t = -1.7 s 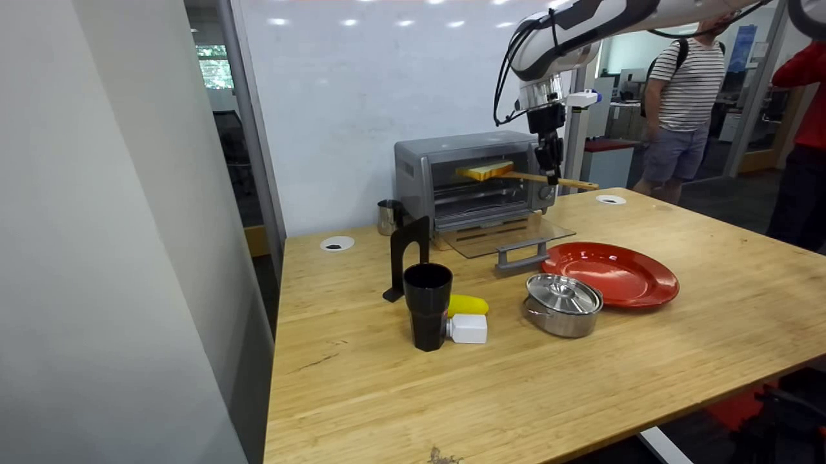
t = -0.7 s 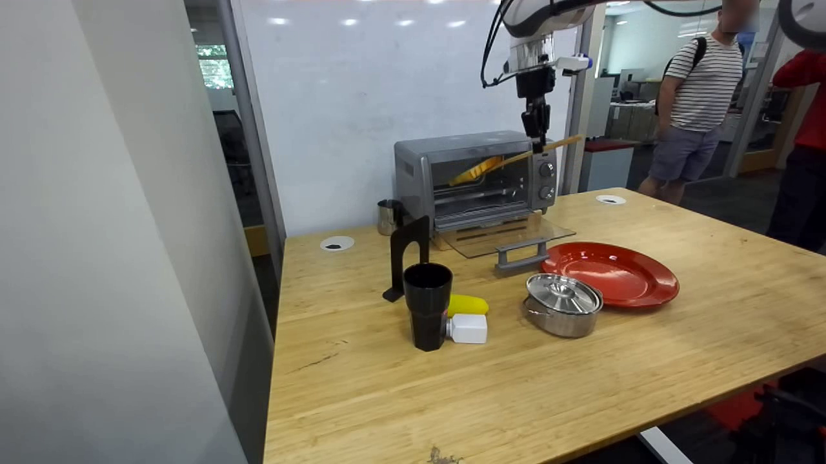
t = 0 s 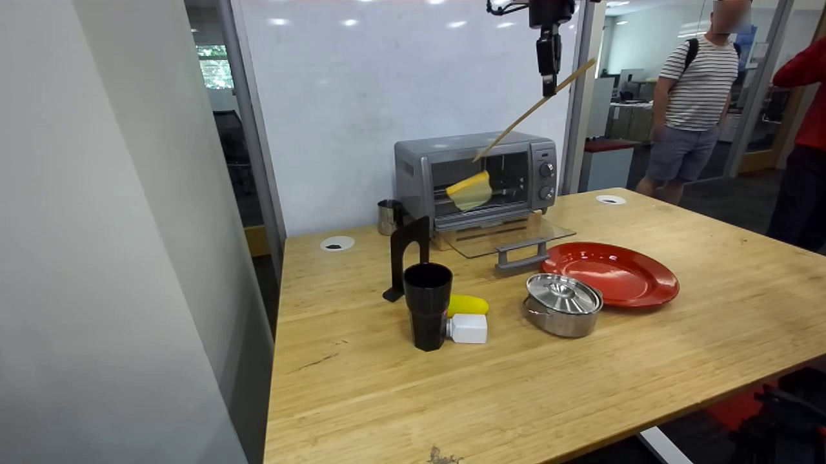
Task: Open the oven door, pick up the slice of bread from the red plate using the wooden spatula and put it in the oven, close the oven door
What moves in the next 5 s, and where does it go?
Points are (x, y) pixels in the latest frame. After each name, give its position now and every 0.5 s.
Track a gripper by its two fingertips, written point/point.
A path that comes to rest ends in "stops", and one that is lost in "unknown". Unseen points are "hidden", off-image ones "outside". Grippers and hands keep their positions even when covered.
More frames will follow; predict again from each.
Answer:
wooden spatula: (532, 111) (533, 110) (545, 116) (595, 126) (648, 146) (697, 182) (723, 206) (736, 218) (737, 226) (739, 243) (754, 273)
gripper: (551, 95)/(549, 96) (550, 92)/(549, 92) (565, 98)/(566, 98) (609, 102)/(612, 103) (676, 123)/(683, 125) (723, 158)/(737, 159) (746, 175)/(764, 176) (752, 181)/(771, 181) (752, 181)/(771, 182) (754, 204)/(772, 205) (770, 228)/(790, 230)

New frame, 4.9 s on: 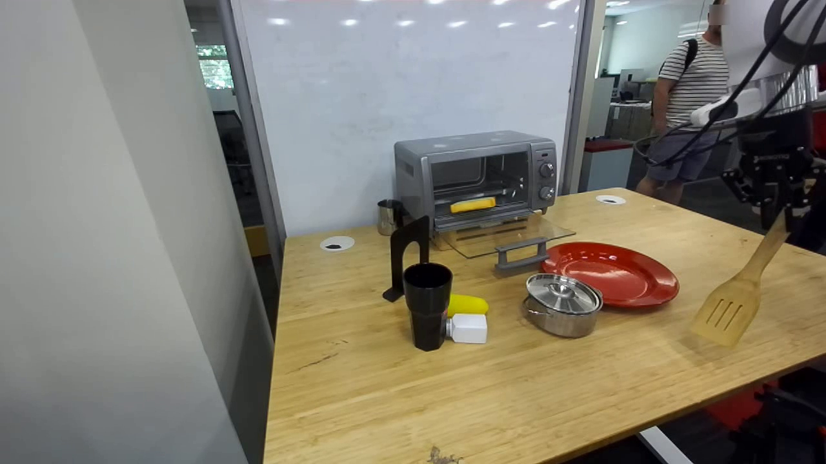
wooden spatula: (754, 272) (757, 279) (747, 283) (734, 293) (713, 299) (711, 308) (712, 317) stops
gripper: (769, 226)/(789, 227) (772, 244)/(791, 248) (763, 255)/(780, 260) (760, 274)/(775, 280) (740, 286)/(752, 293) (738, 294)/(751, 301) (735, 292)/(762, 305) (730, 263)/(785, 284) (698, 203)/(747, 228) (656, 177)/(686, 210) (631, 170)/(647, 206)

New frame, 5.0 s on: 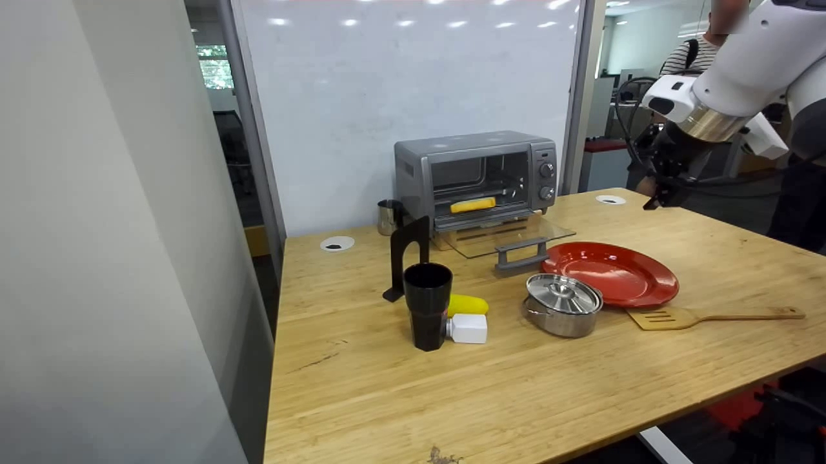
gripper: (631, 170)/(647, 206) (612, 178)/(622, 213) (596, 208)/(606, 242) (595, 214)/(606, 248) (592, 216)/(605, 250) (586, 207)/(601, 241) (571, 218)/(584, 252) (556, 223)/(568, 256) (548, 221)/(561, 255) (543, 216)/(556, 250) (539, 209)/(551, 243)

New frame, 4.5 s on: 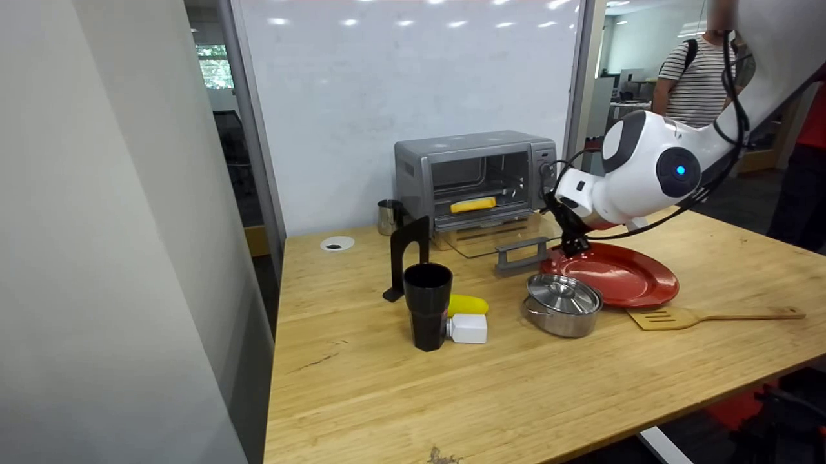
slice of bread: (472, 204) (472, 204) (472, 204) (472, 204) (472, 204) (472, 204) (471, 203) (469, 200) (466, 192) (459, 200) (456, 205)
glass oven door: (507, 238) (507, 238) (507, 238) (506, 237) (506, 231) (505, 214) (499, 200) (492, 189) (485, 183) stops
gripper: (543, 216)/(555, 250) (539, 209)/(550, 243) (532, 210)/(544, 244) (532, 208)/(543, 243) (533, 196)/(544, 231) (533, 170)/(541, 206) (530, 153)/(537, 189) (527, 140)/(532, 175) (522, 134)/(527, 168) stops

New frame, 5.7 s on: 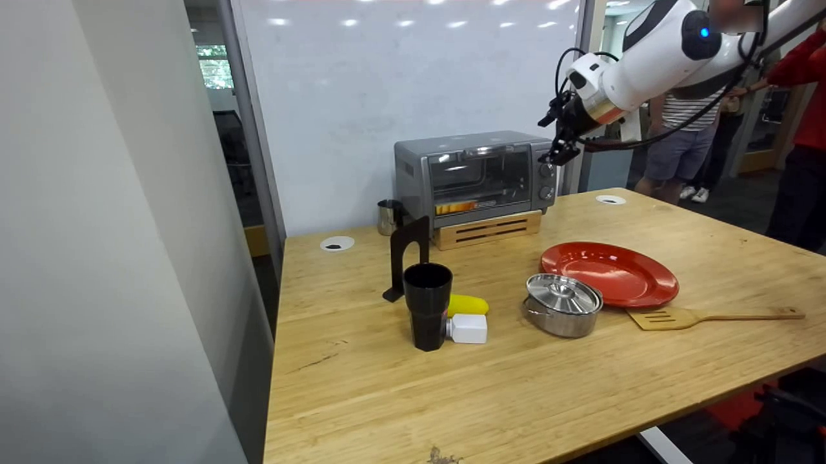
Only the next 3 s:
steel pot lid: (564, 293) (564, 293) (557, 293) (549, 293) (542, 293) stops
gripper: (539, 128)/(541, 162) (571, 162)/(571, 193) (586, 223)/(576, 248) (595, 281)/(573, 299) (593, 288)/(563, 299) (600, 250)/(565, 259) (624, 175)/(589, 179)

